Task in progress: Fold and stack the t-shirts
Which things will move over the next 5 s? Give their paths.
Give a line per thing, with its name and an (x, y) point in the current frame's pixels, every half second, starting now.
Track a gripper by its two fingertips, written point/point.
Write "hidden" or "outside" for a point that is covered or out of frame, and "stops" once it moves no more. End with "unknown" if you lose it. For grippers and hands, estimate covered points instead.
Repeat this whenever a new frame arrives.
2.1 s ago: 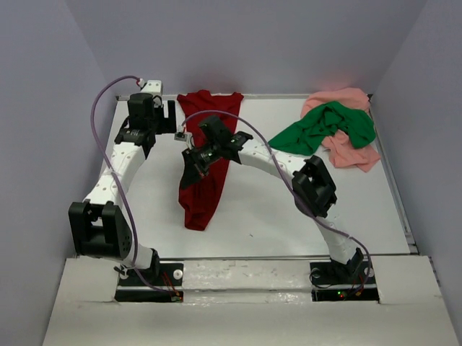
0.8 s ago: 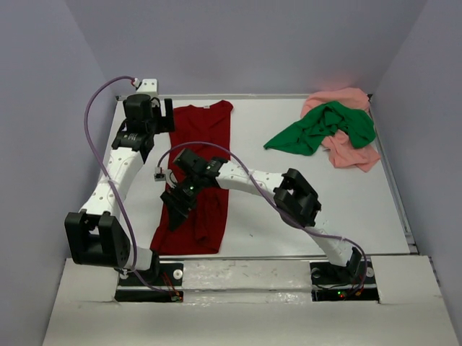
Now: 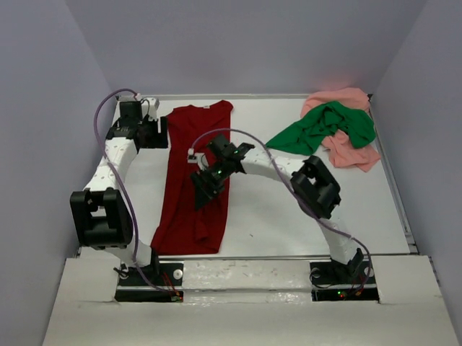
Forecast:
red t-shirt: (196, 178) (196, 178) (196, 178) (196, 178) (196, 178) (196, 178) (196, 178) (196, 178) (196, 174) (193, 167) (188, 164)
robot's left gripper: (149, 142)/(168, 143) (140, 142)/(162, 145) (139, 173)/(158, 175) (155, 179)/(170, 179) (171, 176)/(186, 177) (168, 179)/(183, 180) (173, 182)/(188, 185) (175, 185)/(178, 186) (175, 183)/(175, 183) (192, 148)/(192, 148) (181, 171)/(181, 171)
robot's right gripper: (196, 208)/(205, 201) (251, 132)/(272, 123) (263, 136)/(283, 128) (258, 142)/(276, 135) (256, 143)/(274, 137) (257, 143)/(274, 137) (258, 142)/(275, 136) (261, 141)/(278, 136) stops

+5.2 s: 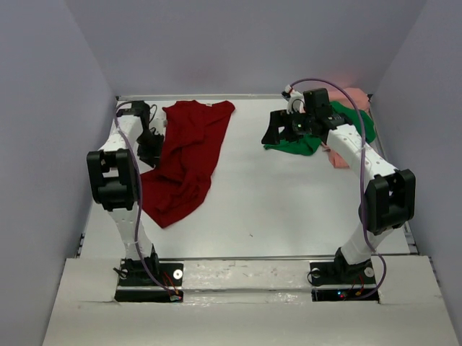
red t-shirt: (186, 163) (181, 164) (180, 164) (180, 164) (180, 164) (206, 154) (224, 149) (227, 153) (226, 157) stops
robot's left gripper: (156, 167)/(161, 167) (146, 162)/(166, 163) (149, 141)/(169, 143) (151, 137)/(171, 140) (149, 137)/(170, 140) (150, 135)/(171, 139) (161, 140)/(180, 144) (174, 146)/(192, 150) (198, 130)/(215, 134) (193, 131)/(208, 132) (208, 122)/(208, 122)
robot's right gripper: (262, 141)/(278, 137) (246, 163)/(256, 163) (214, 156)/(214, 156) (190, 168)/(190, 168) (185, 176)/(185, 176) (218, 160)/(218, 160) (250, 145)/(250, 145) (228, 164)/(229, 164) (225, 165)/(231, 161) (233, 163)/(233, 163) (235, 166)/(235, 166)

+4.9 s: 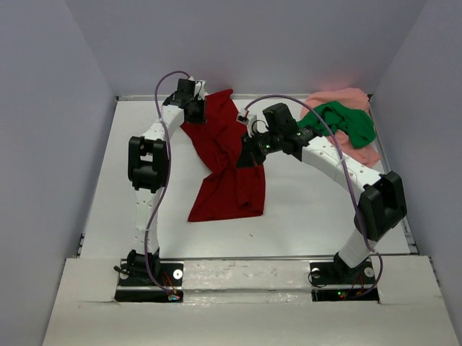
robot's left gripper: (206, 123)/(206, 123) (210, 124)/(210, 124) (204, 113)/(204, 113) (183, 114)/(199, 114) (171, 120)/(194, 122) (173, 121)/(195, 123) (177, 151)/(196, 155) (189, 170)/(204, 172) (208, 194)/(223, 198) (202, 190)/(214, 194) (197, 189)/(212, 194)
robot's right gripper: (235, 166)/(235, 166) (237, 162)/(237, 162) (239, 158)/(239, 158) (230, 177)/(237, 172) (211, 201)/(218, 196) (204, 209)/(208, 203) (236, 149)/(245, 142) (265, 126)/(278, 120) (270, 117)/(283, 112) (272, 117)/(285, 113) (274, 116)/(286, 113)

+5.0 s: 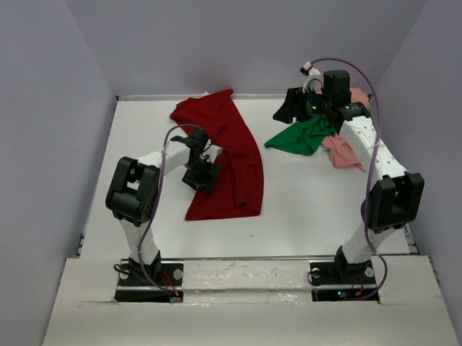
robot's left gripper: (197, 189)/(212, 194) (199, 189)/(214, 195) (197, 191)/(211, 196) (202, 192)/(205, 194) (197, 188)/(197, 188) (198, 173)/(198, 173) (237, 192)/(237, 192) (243, 194)/(257, 210) (207, 157)/(209, 158) (220, 176)/(229, 182) (217, 183)/(230, 191)
robot's right gripper: (274, 116)/(286, 113) (274, 116)/(286, 113) (277, 114)/(288, 112) (277, 115)/(288, 112) (276, 117)/(287, 115) (274, 123)/(284, 122) (274, 123)/(284, 122) (272, 125)/(282, 125) (271, 130)/(272, 130) (267, 131)/(274, 130) (267, 131)/(274, 130)

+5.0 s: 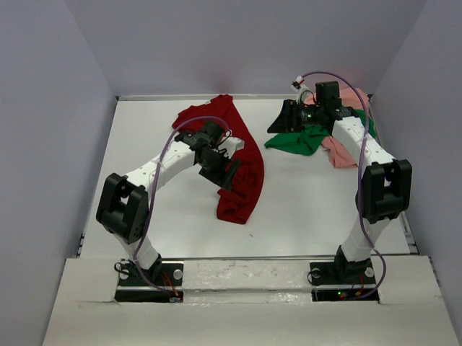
red t-shirt: (226, 154) (226, 154) (226, 154) (226, 154) (226, 154) (219, 152) (212, 150) (204, 148) stops
robot's left gripper: (217, 183)/(230, 191) (219, 195)/(230, 201) (225, 192)/(225, 192) (214, 182)/(230, 191) (218, 186)/(232, 193) (222, 192)/(230, 195) (223, 189)/(223, 189) (153, 164)/(153, 164) (167, 177)/(167, 177) (162, 174)/(181, 172) (165, 153)/(185, 153)
robot's right gripper: (267, 131)/(274, 130) (267, 131)/(274, 130) (267, 131)/(274, 130) (267, 131)/(274, 130) (267, 131)/(274, 130) (267, 130)/(275, 130) (268, 129)/(275, 128) (267, 130)/(274, 130) (261, 139)/(267, 140) (226, 168)/(229, 168) (229, 166)/(229, 166)

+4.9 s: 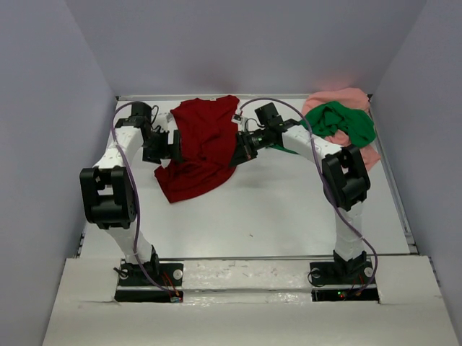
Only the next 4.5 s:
red t-shirt: (203, 149) (203, 149) (203, 149) (203, 149) (203, 149) (203, 149) (202, 148) (200, 147) (196, 146) (193, 146)
robot's left gripper: (162, 162)/(183, 161) (180, 126)/(199, 128) (202, 138)/(220, 140) (202, 127)/(220, 129) (207, 130)/(223, 132) (215, 136)/(215, 136) (200, 128)/(200, 128) (153, 104)/(153, 104) (124, 126)/(139, 124) (130, 118)/(153, 117)
robot's right gripper: (228, 166)/(228, 166) (228, 166)/(228, 166) (229, 157)/(229, 157) (230, 157)/(231, 155) (230, 156)/(233, 154) (233, 152)/(236, 150) (234, 152)/(237, 149) (234, 153)/(237, 151) (234, 157)/(237, 154) (230, 156)/(230, 156)

